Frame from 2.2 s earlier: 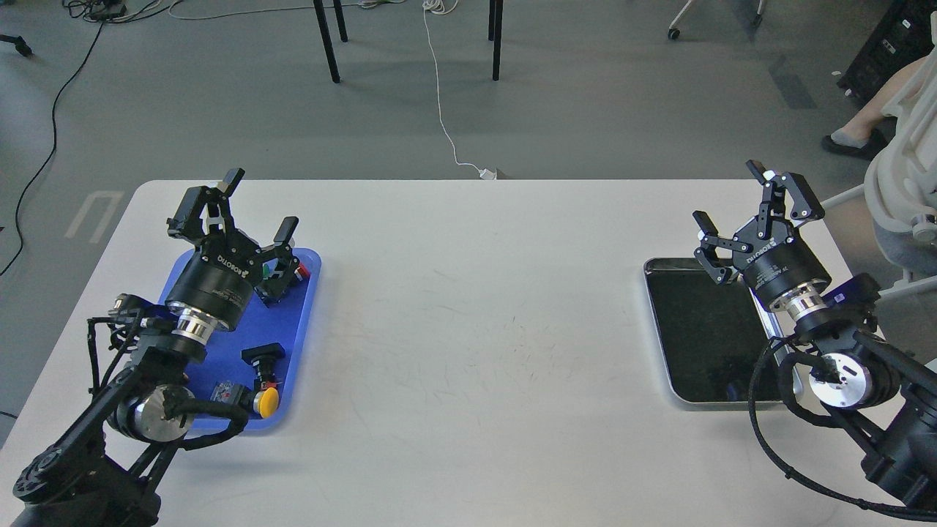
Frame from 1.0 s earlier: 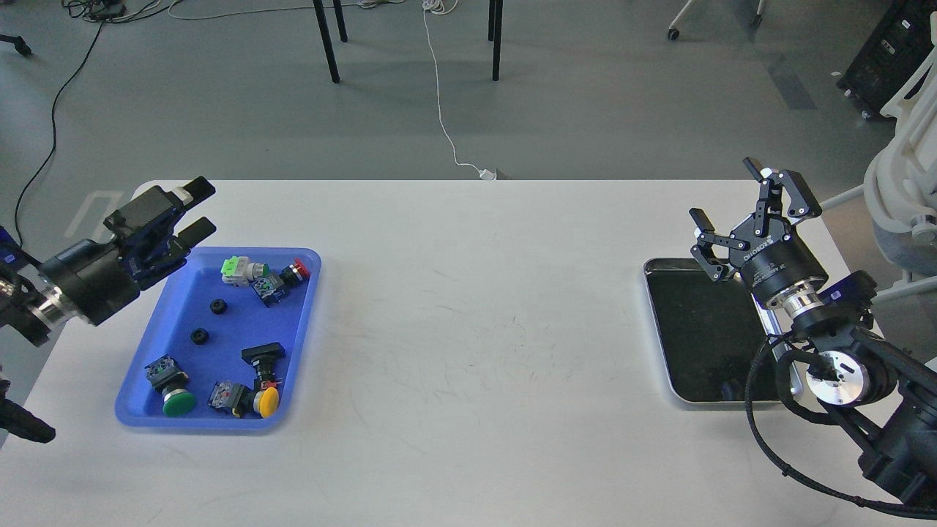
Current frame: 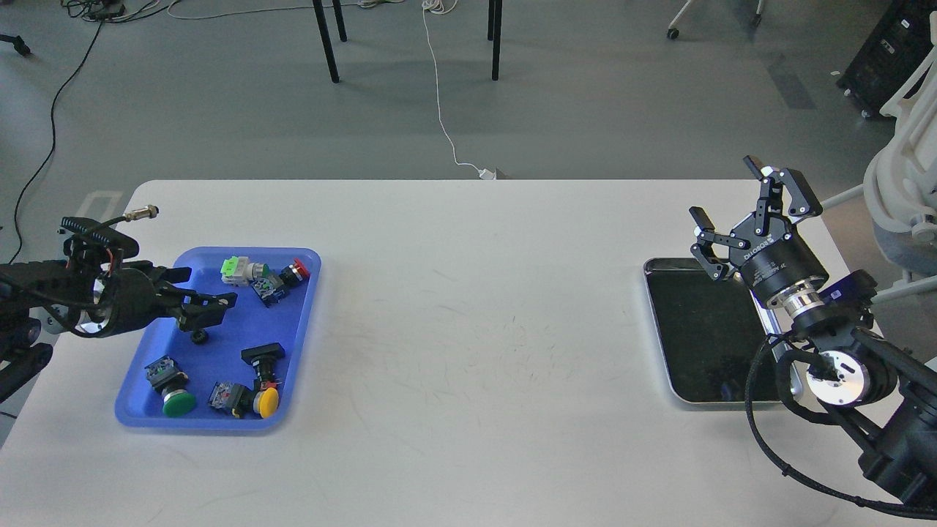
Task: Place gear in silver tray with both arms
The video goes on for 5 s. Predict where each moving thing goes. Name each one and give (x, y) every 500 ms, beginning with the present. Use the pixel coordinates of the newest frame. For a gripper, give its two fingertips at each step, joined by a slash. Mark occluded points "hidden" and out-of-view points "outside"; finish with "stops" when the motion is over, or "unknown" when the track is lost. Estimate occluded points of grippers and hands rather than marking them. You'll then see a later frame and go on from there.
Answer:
small black gear: hidden hidden (218, 306) (242, 280) (304, 214) (456, 276) (498, 318) (501, 328) (507, 341) (511, 350) hidden
robot's left gripper: (233, 297)/(191, 276) (242, 311)/(210, 298) (226, 310)/(221, 308) (213, 280)/(207, 278) (313, 211)/(308, 207) (488, 283)/(484, 276) (517, 323)/(513, 317) (511, 321)/(507, 314) (510, 345)/(506, 337) (525, 368)/(503, 326) (578, 298)/(538, 277)
robot's right gripper: (747, 159)/(696, 205) (747, 159)/(696, 205) (747, 160)/(696, 206) (750, 159)/(698, 205) (749, 159)/(697, 205) (725, 63)/(678, 122) (683, 11)/(641, 79) (678, 23)/(638, 89) (680, 30)/(641, 95) (682, 32)/(644, 97) (719, 50)/(678, 113)

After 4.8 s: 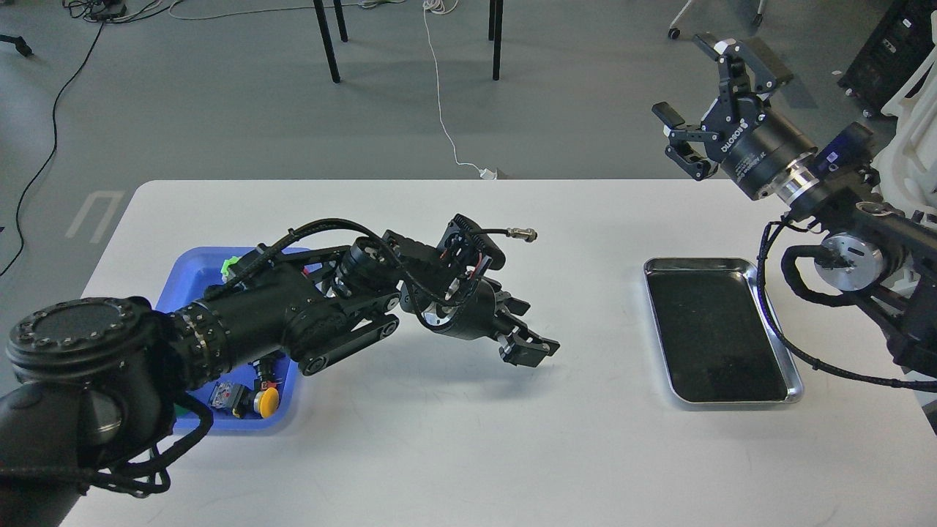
small black gear: hidden (509, 350) (509, 350) (509, 350) (509, 350) (509, 350) (509, 350) (509, 350) (509, 350) (509, 350) (582, 281)
robot's left gripper: (554, 351)/(522, 310) (459, 153)/(451, 194) (278, 108)/(324, 156) (259, 128)/(308, 174) stops
robot's right gripper: (698, 38)/(658, 102) (734, 104)/(690, 161) (733, 130)/(691, 184) (642, 94)/(646, 145) (540, 266)/(578, 246) (510, 350)/(532, 306) (501, 373)/(517, 333) (505, 370)/(518, 340) (504, 363)/(511, 346) (503, 363)/(508, 353) (570, 291)/(576, 282)

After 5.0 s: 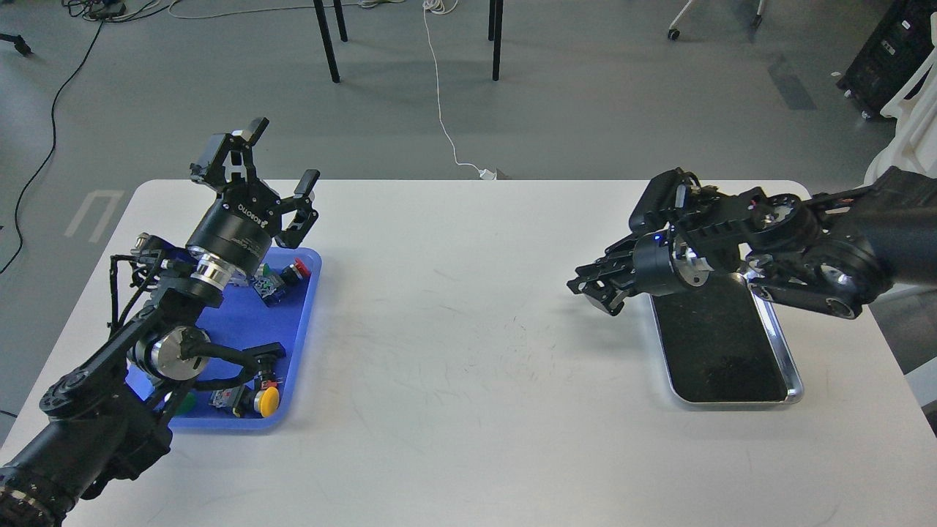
small black gear: (584, 280) (725, 292) (722, 301) hidden hidden hidden hidden hidden (707, 309) stops
small black gear: hidden hidden hidden hidden hidden (199, 337) (199, 337) (199, 337) (199, 337) (199, 337) (204, 318)
robot's left gripper: (262, 123)/(312, 170) (271, 120)/(320, 168) (274, 117)/(324, 165) (272, 117)/(322, 165) (296, 118)/(336, 168) (320, 291)/(284, 272) (228, 330)/(189, 299) (211, 334)/(182, 312) (212, 339)/(184, 320) (212, 341)/(199, 332) (211, 335)/(205, 331)
robot's right gripper: (574, 289)/(580, 280) (728, 296)/(736, 288) (703, 310)/(724, 290) (689, 291)/(727, 263) (698, 153)/(693, 202) (709, 190)/(677, 242) (695, 195)/(664, 246) (698, 189)/(666, 240) stops

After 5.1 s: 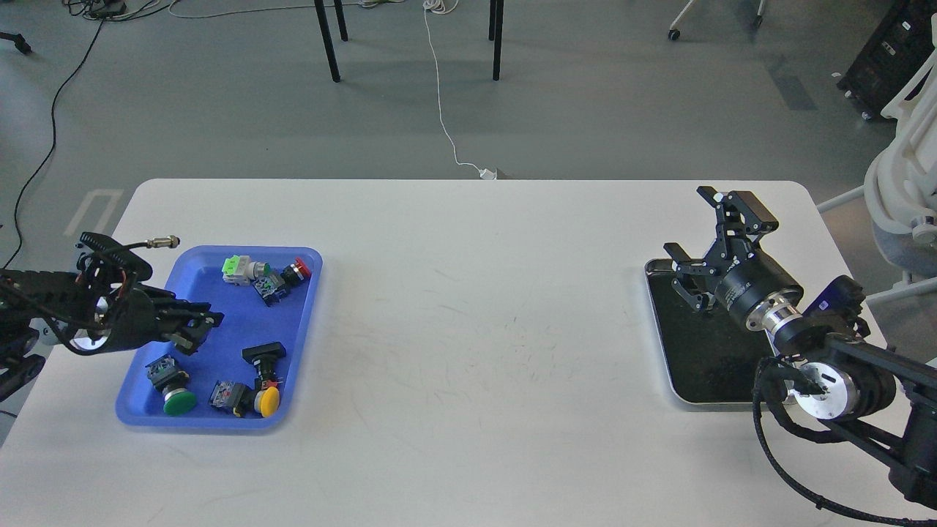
small black gear: (205, 315) (293, 221) (490, 309) (513, 331) (512, 349) (509, 362) hidden (509, 365) stops
robot's left gripper: (215, 325)/(209, 320) (307, 224)/(302, 218) (501, 314)/(497, 306) (537, 350)/(534, 342) (523, 354)/(520, 346) (523, 386)/(504, 343) (578, 334)/(544, 296) (374, 163)/(386, 209) (245, 160)/(290, 205) (229, 147)/(282, 190) (231, 151)/(284, 194)
robot's right gripper: (701, 189)/(669, 240) (703, 184)/(671, 235) (687, 106)/(662, 164) (637, 69)/(623, 131) (634, 78)/(623, 139) (635, 85)/(624, 145) (652, 85)/(640, 145) (656, 177)/(657, 226) (556, 291)/(592, 281) (521, 380)/(543, 335) (504, 388)/(517, 349)

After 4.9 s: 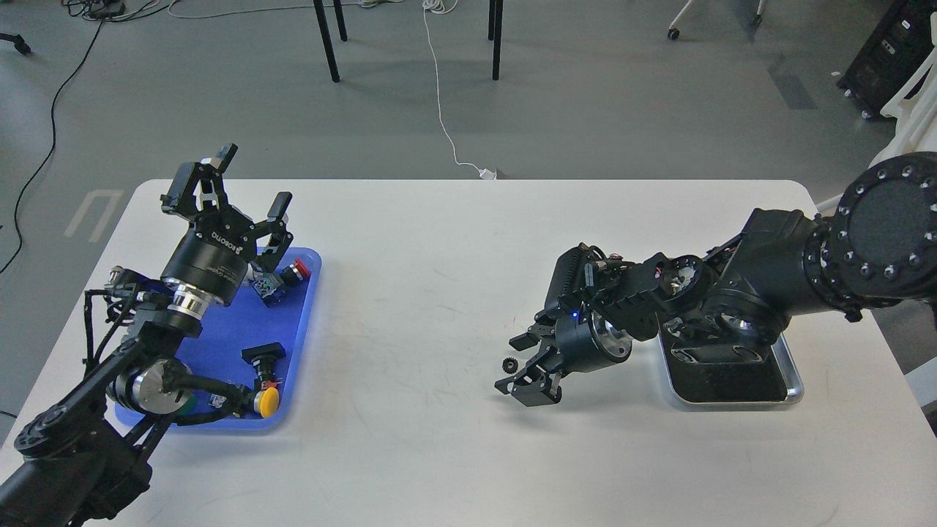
small black gear: (509, 365) (509, 365) (509, 365) (509, 365) (512, 362) (519, 355) (576, 298) (731, 329) (729, 351) stops
robot's left gripper: (231, 150)/(284, 193) (230, 151)/(284, 194) (235, 150)/(289, 193) (235, 150)/(289, 192) (235, 150)/(289, 192) (238, 150)/(292, 192) (241, 149)/(295, 191) (248, 146)/(302, 189) (253, 146)/(307, 190) (253, 146)/(306, 190) (271, 158)/(319, 203)
robot's right gripper: (504, 390)/(517, 350) (508, 389)/(519, 357) (509, 387)/(521, 355) (507, 379)/(516, 356) (511, 371)/(516, 360) (510, 367)/(514, 357) (573, 306)/(578, 296) (729, 337)/(736, 328) (725, 357)/(735, 346) (706, 334)/(741, 300) (698, 166)/(714, 201)

